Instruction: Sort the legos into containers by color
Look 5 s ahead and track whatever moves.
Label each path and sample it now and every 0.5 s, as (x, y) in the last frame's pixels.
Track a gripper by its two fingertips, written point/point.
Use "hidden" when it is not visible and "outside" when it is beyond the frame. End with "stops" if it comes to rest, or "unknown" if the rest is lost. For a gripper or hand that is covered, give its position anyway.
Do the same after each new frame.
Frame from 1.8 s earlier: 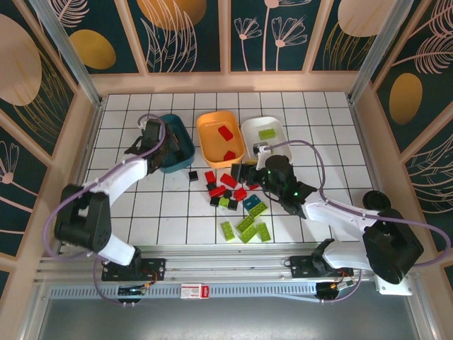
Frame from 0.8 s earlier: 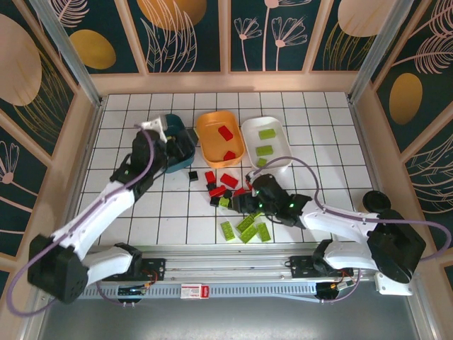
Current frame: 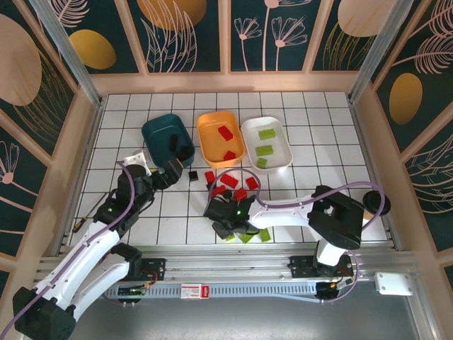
green lego brick: (227, 230) (227, 232) hidden (263, 140) hidden (266, 149) stops
green lego brick: hidden hidden (245, 224) (245, 224) (245, 224) hidden hidden hidden hidden hidden (258, 140)
robot's left gripper: (157, 170)/(177, 162) (156, 171)/(177, 163) (162, 176)/(182, 168) (178, 182)/(197, 178) (209, 199)/(225, 201) (232, 212)/(250, 221) (238, 215)/(252, 224) (239, 218)/(246, 223) (234, 178)/(241, 180) (258, 126)/(264, 127) (257, 127)/(272, 128)
robot's right gripper: (221, 227)/(231, 219) (220, 229)/(225, 224) (233, 161)/(239, 160) (260, 144)/(272, 146) (253, 140)/(268, 142) (259, 158)/(275, 159) (263, 161)/(278, 162) (264, 159)/(280, 161) (267, 160)/(282, 163) (268, 165)/(283, 168) (260, 180)/(275, 181)

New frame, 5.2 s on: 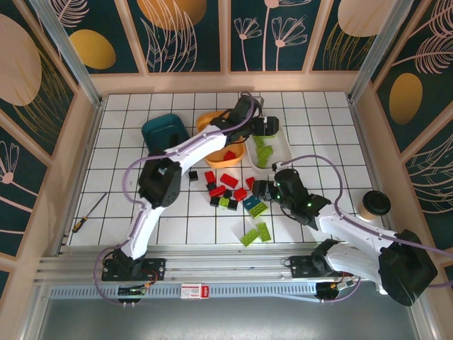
green lego brick: (258, 210) hidden hidden hidden hidden hidden hidden (273, 142) stops
robot's left gripper: (254, 124)/(274, 124) (223, 146)/(244, 148) (204, 169)/(225, 169) (199, 172)/(221, 171) (192, 176)/(213, 176) (194, 184)/(215, 184) (220, 199)/(240, 206) (245, 227)/(258, 240) (247, 229)/(255, 237) (245, 209)/(250, 213) (253, 146)/(259, 147)
robot's right gripper: (255, 185)/(271, 185) (248, 209)/(270, 205) (244, 214)/(261, 208) (244, 213)/(258, 208) (252, 162)/(266, 161) (262, 138)/(278, 143) (255, 139)/(274, 143) (259, 153)/(279, 156) (263, 149)/(283, 153) (266, 152)/(285, 156) (270, 153)/(289, 159)

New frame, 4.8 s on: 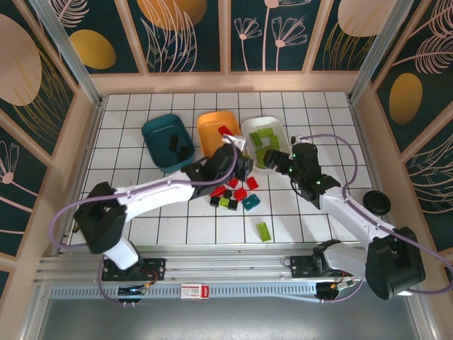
green lego brick: (263, 232) (263, 232) (263, 232) (263, 232) (258, 219) (263, 157) (264, 142) hidden (266, 138) stops
small red lego brick: hidden (210, 176) (210, 176) hidden hidden hidden (210, 176) hidden hidden hidden (211, 163)
robot's left gripper: (243, 160)/(249, 161) (259, 136)/(269, 138) (242, 126)/(265, 128) (205, 163)/(227, 163) (196, 166)/(218, 165) (188, 173)/(211, 172) (190, 181)/(211, 180) (204, 189)/(222, 192) (204, 177)/(220, 178) (205, 178)/(213, 179) (207, 166)/(213, 166)
robot's right gripper: (269, 154)/(288, 159) (268, 161)/(287, 166) (253, 197)/(272, 198) (254, 226)/(270, 225) (259, 226)/(266, 225) (262, 147)/(267, 147) (263, 127)/(276, 129) (256, 134)/(272, 136) (257, 143)/(273, 144) (261, 144)/(277, 146) (263, 149)/(279, 151)

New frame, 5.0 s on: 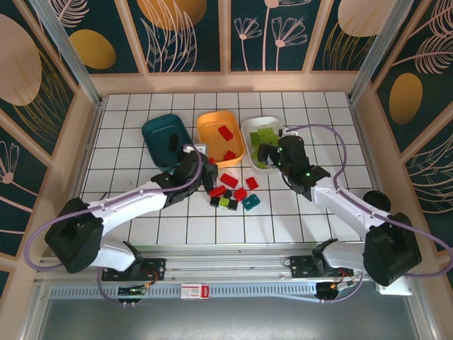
small red lego brick: (211, 163) (211, 153) (211, 146) stops
small red lego brick: (251, 183) (251, 183) hidden hidden hidden hidden hidden (224, 144) stops
robot's left gripper: (206, 168)/(213, 168) (216, 133)/(223, 132) (213, 132)/(234, 131) (195, 174)/(217, 174) (188, 180)/(210, 178) (173, 179)/(196, 176) (179, 185)/(200, 184) (185, 175)/(203, 173) (187, 176)/(196, 175) (176, 144)/(183, 142) (161, 141)/(178, 133)
robot's right gripper: (263, 148)/(279, 150) (259, 159)/(274, 161) (251, 181)/(266, 182) (247, 183)/(260, 183) (256, 186)/(262, 186) (230, 150)/(236, 149) (216, 139)/(229, 138) (226, 147)/(240, 147) (231, 145)/(245, 144) (235, 151)/(249, 151) (239, 157)/(253, 157)

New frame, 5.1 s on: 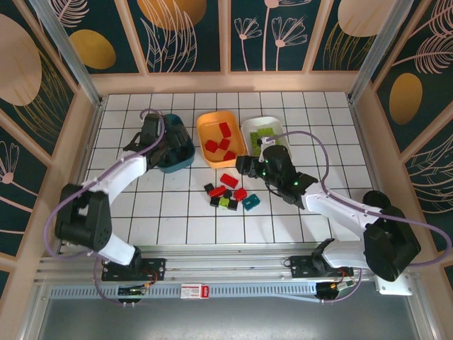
small black lego brick: (209, 188) (209, 188) hidden hidden hidden hidden hidden hidden (179, 147) stops
robot's left gripper: (163, 140)/(181, 132) (190, 185)/(206, 183) (201, 181)/(214, 180) (188, 197)/(195, 196) (181, 206)/(200, 207) (184, 204)/(192, 204) (166, 145)/(173, 142) (161, 139)/(176, 134) (179, 150)/(200, 146) (179, 182)/(200, 179) (179, 182)/(200, 179)
robot's right gripper: (239, 159)/(253, 158) (240, 166)/(254, 166) (239, 167)/(254, 166) (243, 168)/(257, 167) (243, 168)/(257, 168) (243, 168)/(257, 168) (243, 168)/(258, 168) (245, 171)/(260, 170) (240, 180)/(254, 179) (234, 193)/(249, 189) (236, 195)/(248, 191)

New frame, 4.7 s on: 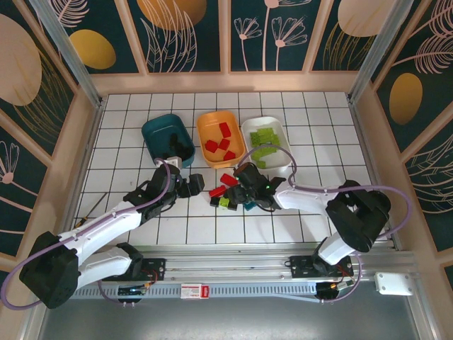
teal lego brick: (251, 202) hidden hidden (252, 232) stops
robot's left gripper: (179, 182)/(200, 179) (179, 183)/(200, 179) (181, 184)/(202, 181) (180, 179)/(202, 177) (180, 185)/(200, 183) (197, 196)/(216, 199) (208, 186)/(224, 190) (206, 187)/(216, 189) (206, 181)/(210, 182) (214, 134)/(218, 134) (206, 131)/(221, 131)
robot's right gripper: (234, 193)/(247, 189) (238, 194)/(246, 192) (241, 216)/(249, 214) (231, 203)/(239, 200) (219, 147)/(232, 145) (221, 149)/(238, 147) (237, 166)/(253, 164) (240, 163)/(257, 162) (243, 164)/(260, 163) (242, 177)/(259, 175) (231, 191)/(249, 189)

